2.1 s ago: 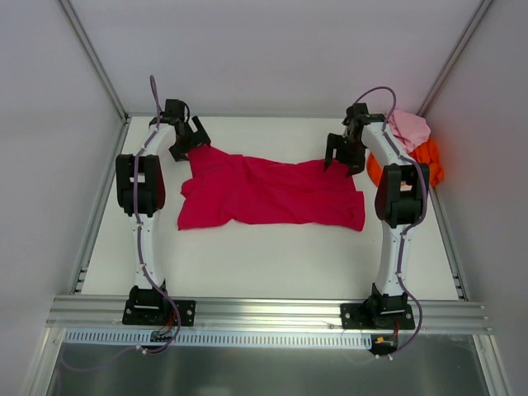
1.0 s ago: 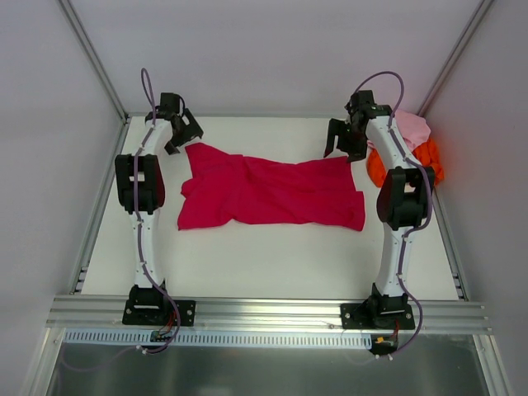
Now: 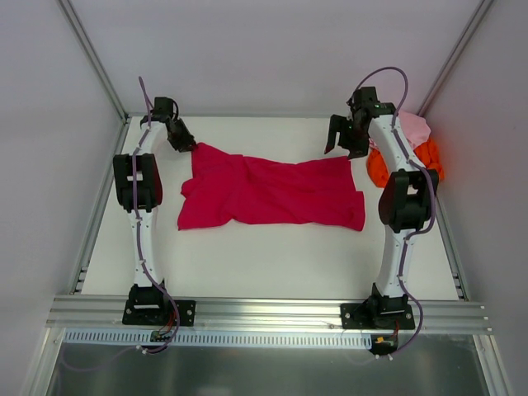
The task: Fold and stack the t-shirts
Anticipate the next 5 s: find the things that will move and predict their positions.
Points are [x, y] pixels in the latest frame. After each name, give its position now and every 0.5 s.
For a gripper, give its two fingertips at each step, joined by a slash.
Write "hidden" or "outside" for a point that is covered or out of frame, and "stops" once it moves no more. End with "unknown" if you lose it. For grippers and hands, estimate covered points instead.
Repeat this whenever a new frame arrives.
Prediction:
crimson t-shirt: [266, 191] [266, 191] [266, 191] [266, 191] [266, 191] [268, 190] [271, 191] [270, 198] [271, 203] [272, 206] [272, 209]
robot's left gripper: [193, 149]/[197, 147] [195, 152]/[195, 151] [190, 145]/[191, 144] [188, 145]/[189, 144] [186, 143]/[186, 142] [188, 153]/[189, 153] [198, 161]/[198, 161] [189, 183]/[190, 182] [182, 216]/[182, 216] [181, 231]/[181, 231] [178, 232]/[179, 232]
robot's right gripper: [327, 153]/[348, 158] [332, 152]/[354, 158] [343, 164]/[365, 170] [338, 161]/[358, 169] [337, 161]/[347, 165] [343, 166]/[343, 166] [358, 154]/[358, 154] [361, 177]/[361, 177] [366, 190]/[366, 190] [367, 219]/[367, 219] [371, 223]/[371, 223]

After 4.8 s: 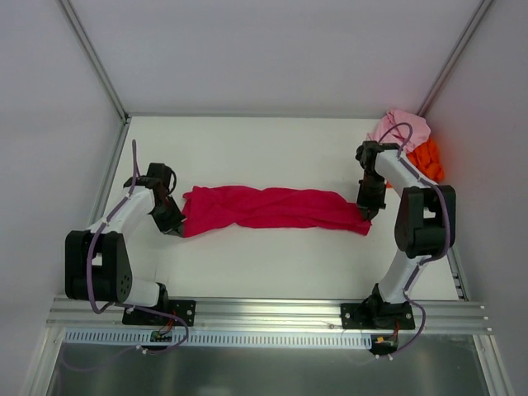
robot's left gripper: [181, 235]/[182, 234] [175, 226]/[176, 226] [169, 216]/[191, 203] [195, 176]/[204, 170] [216, 190]/[216, 190] [217, 202]/[217, 202] [210, 203]/[211, 203] [202, 200]/[203, 200] [199, 207]/[199, 207] [188, 189]/[190, 187] [226, 159]/[229, 158]
robot's right gripper: [368, 222]/[368, 222] [372, 225]/[372, 225] [355, 211]/[381, 216] [343, 195]/[363, 198] [344, 190]/[345, 190] [335, 203]/[335, 203] [336, 206]/[336, 206] [351, 211]/[351, 211] [352, 212]/[352, 212] [359, 207]/[359, 207] [320, 181]/[325, 182]

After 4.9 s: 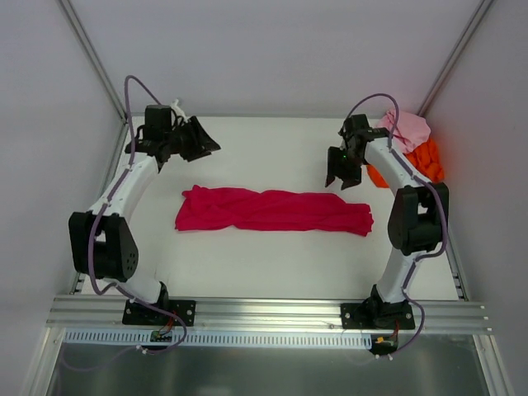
crimson t-shirt: [270, 210] [270, 210] [270, 210] [267, 210] [265, 208] [264, 207] [262, 206] [260, 205] [270, 219] stops
robot's left gripper: [212, 152]/[220, 147] [247, 183]/[248, 183] [248, 200]/[248, 200] [240, 207]/[241, 207] [234, 203]/[235, 203] [234, 203]/[234, 202] [230, 201]/[230, 201] [241, 182]/[242, 182] [259, 179]/[259, 179] [248, 165]/[248, 164] [225, 187]/[225, 187]
robot's right gripper: [327, 186]/[342, 188] [283, 192]/[283, 192] [283, 206]/[283, 206] [297, 213]/[297, 213] [308, 207]/[308, 207] [305, 208]/[305, 208] [301, 211]/[301, 211] [286, 227]/[286, 227] [268, 234]/[268, 234] [272, 226]/[272, 226] [296, 205]/[296, 205]

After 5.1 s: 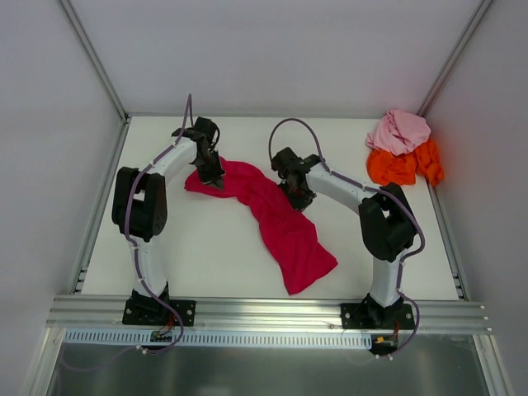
robot's left gripper: [223, 189]/[223, 189] [220, 193]/[220, 193] [229, 181]/[229, 181] [238, 177]/[238, 177] [241, 175]/[241, 175] [244, 173]/[245, 173] [248, 170]/[249, 170] [251, 173]/[252, 173] [240, 164]/[241, 163] [222, 164]/[234, 158] [243, 191]/[244, 191]
robot's right gripper: [301, 209]/[301, 209] [306, 221]/[306, 221] [296, 225]/[296, 225] [275, 234]/[275, 234] [306, 200]/[306, 200] [309, 218]/[309, 218] [281, 227]/[281, 227] [259, 237]/[259, 237] [286, 215]/[286, 215] [290, 196]/[309, 187] [287, 157]/[287, 157]

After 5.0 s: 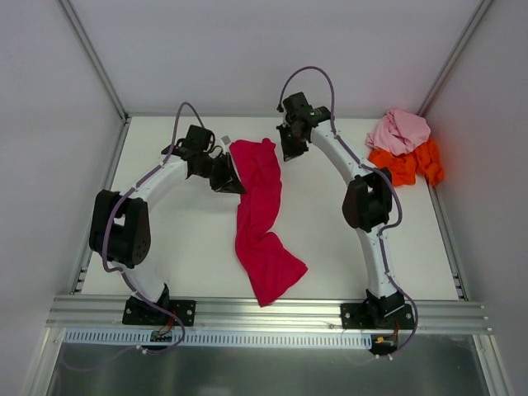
robot's left gripper: [245, 192]/[246, 192] [263, 203]/[263, 202] [264, 180]/[264, 180] [260, 180]/[261, 180] [257, 173]/[257, 173] [247, 157]/[248, 156] [246, 136]/[246, 136] [241, 204]/[241, 204] [226, 233]/[242, 226] [233, 242]/[250, 232] [236, 253]/[254, 245]
robot's right gripper: [286, 160]/[286, 160] [277, 175]/[277, 175] [300, 172]/[300, 172] [315, 180]/[315, 180] [326, 190]/[326, 190] [325, 194]/[325, 194] [319, 211]/[319, 211] [312, 199]/[312, 199] [334, 176]/[334, 176] [329, 170]/[329, 170] [321, 166]/[321, 166]

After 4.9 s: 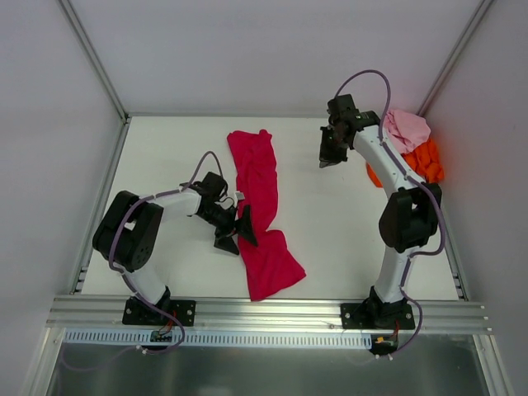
crimson t-shirt: [261, 214] [261, 214] [263, 213] [261, 208] [260, 197] [259, 192] stops
robot's left gripper: [240, 252]/[258, 244] [229, 256]/[249, 249] [252, 265]/[269, 259] [258, 258]/[258, 258] [261, 225]/[261, 225] [258, 214]/[259, 214] [235, 196]/[261, 192] [225, 206]/[252, 202] [216, 226]/[237, 223] [223, 228]/[239, 227] [229, 229]/[244, 230]
robot's right gripper: [322, 166]/[322, 166] [318, 161]/[318, 161] [316, 162]/[316, 162] [314, 164]/[314, 164] [309, 167]/[309, 167] [307, 182]/[307, 182] [310, 196]/[310, 196] [308, 195]/[308, 195] [303, 192]/[303, 192] [304, 185]/[304, 185] [308, 180]/[308, 180]

